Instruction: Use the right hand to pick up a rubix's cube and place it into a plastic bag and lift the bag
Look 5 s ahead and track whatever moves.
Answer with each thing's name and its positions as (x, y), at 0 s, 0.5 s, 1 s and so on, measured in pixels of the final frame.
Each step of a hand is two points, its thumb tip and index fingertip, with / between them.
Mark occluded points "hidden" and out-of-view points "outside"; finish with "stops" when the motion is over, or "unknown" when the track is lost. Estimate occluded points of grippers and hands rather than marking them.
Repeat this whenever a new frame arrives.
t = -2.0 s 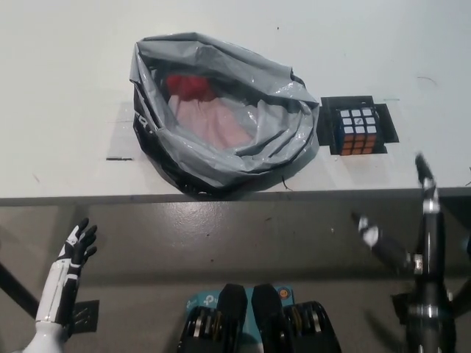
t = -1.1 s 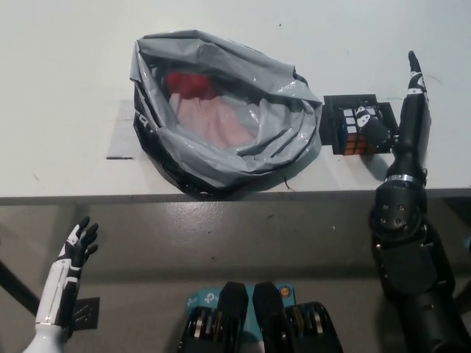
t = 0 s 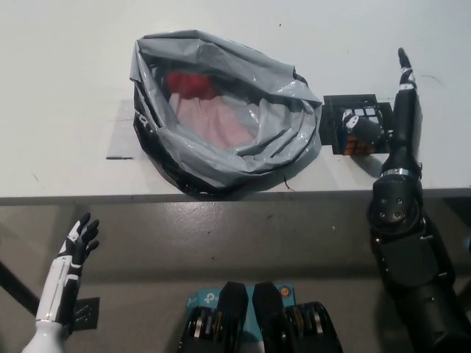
Rubik's cube: (358, 130) (358, 129) (360, 129) (363, 126) (368, 123) (365, 118) (369, 115) (388, 108) (415, 95) (404, 59) (382, 10)
left robot hand: (97, 231)/(89, 214) (97, 231)/(89, 213) (97, 229)/(89, 212) (97, 227)/(89, 210) (97, 224)/(89, 207) (97, 219)/(89, 202) stops
right robot hand: (345, 112)/(400, 49) (339, 145)/(392, 88) (338, 149)/(390, 92) (340, 134)/(391, 82) (345, 120)/(394, 83) (356, 111)/(382, 94) (369, 106)/(386, 97) (397, 98)/(406, 94) (435, 86)/(431, 87) (430, 51)/(420, 49) (414, 9)/(401, 8)

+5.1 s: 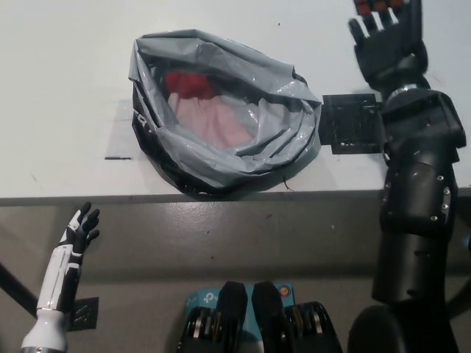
Rubik's cube: (377, 0) (286, 37) (235, 61) (215, 84) (211, 120) stops
left robot hand: (97, 219)/(89, 203) (98, 216)/(90, 200) (99, 211)/(91, 194) (102, 208)/(93, 191) (103, 214)/(96, 197) (103, 224)/(96, 206) (104, 227)/(96, 210) (101, 234)/(94, 217) stops
right robot hand: (411, 0)/(397, 0) (310, 25)/(308, 30) (248, 43)/(256, 46) (216, 43)/(230, 33) (202, 51)/(218, 17) (226, 53)/(244, 12) (283, 22)/(313, 0) (290, 74)/(305, 16) (284, 109)/(297, 51) (290, 124)/(298, 68) (291, 117)/(299, 67)

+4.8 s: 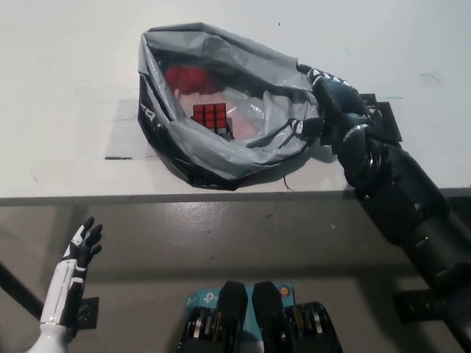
Rubik's cube: (212, 121) (213, 121) (218, 121) (239, 125) (256, 124) (277, 95) (241, 69) hidden hidden hidden (213, 104)
grey and black plastic bag: (228, 107) (231, 106) (240, 104) (254, 110) (261, 105) (274, 67) (243, 35) (237, 10) (219, 0) (213, 22) (213, 60)
left robot hand: (100, 235)/(93, 218) (100, 234)/(93, 217) (101, 234)/(93, 217) (101, 233)/(93, 216) (101, 231)/(93, 214) (101, 228)/(94, 211) (102, 223)/(95, 205) (99, 233)/(96, 206) (103, 238)/(99, 208) (110, 238)/(103, 209) (112, 237)/(103, 208)
right robot hand: (289, 121)/(297, 66) (297, 112)/(306, 70) (318, 107)/(336, 78) (335, 93)/(350, 83) (345, 67)/(358, 65) (340, 12)/(353, 11) outside outside outside outside (232, 0)/(243, 0)

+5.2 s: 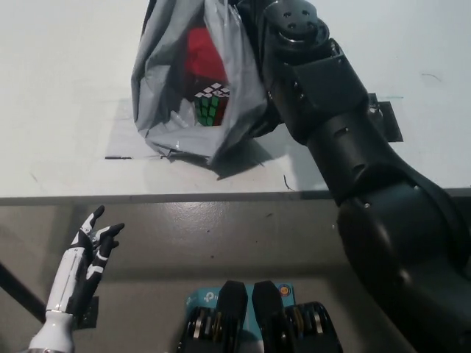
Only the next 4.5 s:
grey and black plastic bag: (210, 76) (216, 77) (219, 77) stops
left robot hand: (111, 237)/(103, 207) (112, 243)/(103, 213) (119, 256)/(108, 227) (130, 260)/(118, 233) (126, 251)/(117, 229) (114, 228)/(108, 210) (110, 212)/(103, 195) (107, 216)/(99, 199) (107, 236)/(99, 219) (108, 246)/(100, 229)
right robot hand: (232, 0)/(243, 0) (239, 3)/(254, 0) (235, 0)/(254, 0) outside outside outside (329, 198)/(366, 98) (329, 256)/(368, 171) (329, 276)/(366, 202) (326, 285)/(364, 212)

